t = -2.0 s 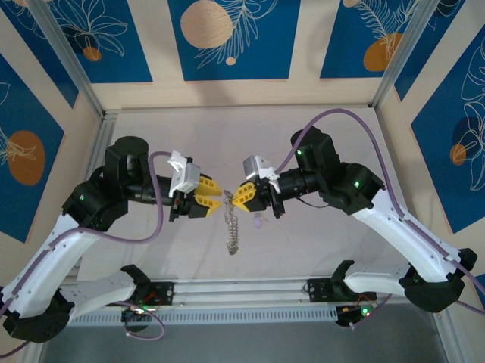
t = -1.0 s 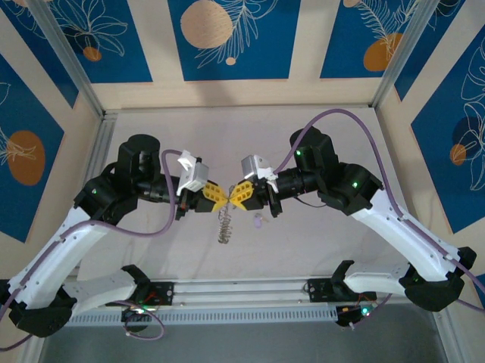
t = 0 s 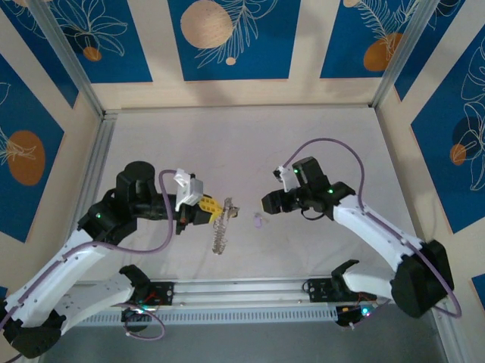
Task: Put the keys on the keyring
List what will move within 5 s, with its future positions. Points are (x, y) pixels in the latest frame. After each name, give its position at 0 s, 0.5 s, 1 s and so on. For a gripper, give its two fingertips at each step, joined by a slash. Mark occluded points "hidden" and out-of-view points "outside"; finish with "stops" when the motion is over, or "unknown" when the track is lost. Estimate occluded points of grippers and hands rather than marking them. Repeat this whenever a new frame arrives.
large metal keyring with clips: (222, 225) (221, 223) (216, 219) (212, 216) (217, 215) (216, 217) (212, 217) (210, 216) stops
key with lilac tag: (260, 220) (260, 220) (260, 220) (260, 220) (257, 220) (252, 219) (252, 218) (252, 218) (252, 218) (249, 217) (246, 216)
robot's left gripper: (221, 210)/(221, 210) (213, 209)/(213, 209) (212, 204)/(212, 204) (212, 201)/(212, 201) (211, 202)/(211, 202) (210, 202)/(210, 202) (209, 200)/(209, 200) (206, 199)/(206, 199) stops
robot's right gripper: (263, 204)/(275, 200) (250, 210)/(261, 206) (250, 216)/(258, 211) (253, 219)/(259, 215) (253, 217)/(255, 215) (253, 216)/(253, 216) (250, 214)/(262, 206) (246, 213)/(253, 207) (248, 217)/(253, 212) (250, 213)/(251, 213) (250, 212)/(250, 212)

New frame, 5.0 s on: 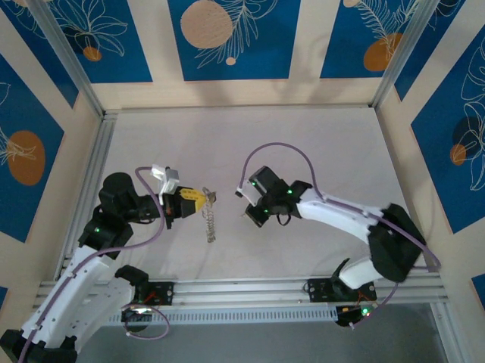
large metal keyring with clips: (208, 214) (210, 213) (211, 214) (211, 215) (211, 215) (211, 215) (210, 215) (208, 211) (205, 203) (185, 195) (176, 194)
key with lilac tag: (246, 216) (241, 218) (229, 215) (217, 208) (216, 207) (218, 206) (224, 220) (228, 255) (221, 288) (220, 294) (220, 294)
robot's left gripper: (205, 197)/(205, 197) (207, 196)/(207, 196) (208, 199)/(208, 199) (208, 199)/(208, 199) (208, 200)/(208, 200) (207, 200)/(207, 200) (206, 199)/(206, 199) (206, 200)/(206, 200) (202, 190)/(202, 190) (174, 176)/(174, 176) (168, 176)/(168, 176)
robot's right gripper: (250, 212)/(250, 212) (245, 217)/(245, 217) (232, 214)/(232, 214) (220, 204)/(220, 204) (215, 198)/(215, 198) (215, 197)/(215, 197) (215, 195)/(215, 195) (217, 195)/(217, 195) (246, 233)/(258, 222) (232, 282)/(242, 266) (218, 291)/(222, 278)

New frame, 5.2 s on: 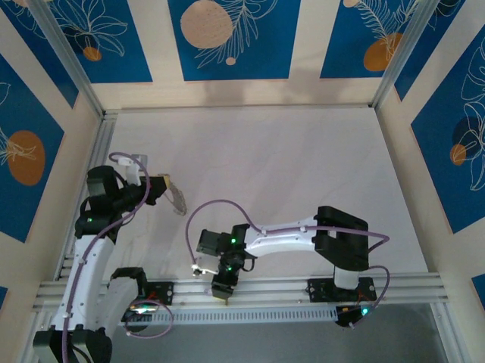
key with lilac tag: (220, 294) (220, 294) (220, 294) (220, 294) (222, 282) (222, 255) (224, 242) (223, 241) (222, 239) (221, 227) (219, 215)
robot's right gripper: (220, 296)/(222, 285) (223, 297)/(224, 289) (223, 292)/(224, 288) (223, 290)/(224, 290) (225, 288)/(225, 287) (226, 246)/(226, 246) (228, 236)/(228, 236) (226, 235)/(228, 233) (227, 237)/(229, 235) (228, 236)/(228, 236) (222, 214)/(222, 214)

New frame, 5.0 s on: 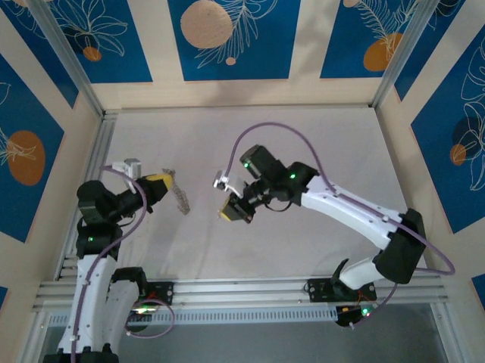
large metal keyring with clips: (178, 191) (192, 205) (199, 208) (201, 212) stops
key with lilac tag: (219, 215) (217, 202) (210, 199) (207, 202) (206, 204) stops
robot's left gripper: (170, 176)/(170, 176) (186, 187)/(186, 187) (194, 192)/(194, 192) (198, 197)/(198, 197) stops
robot's right gripper: (222, 215)/(222, 215) (221, 196)/(221, 196) (213, 197)/(213, 196) (210, 197)/(210, 197) stops

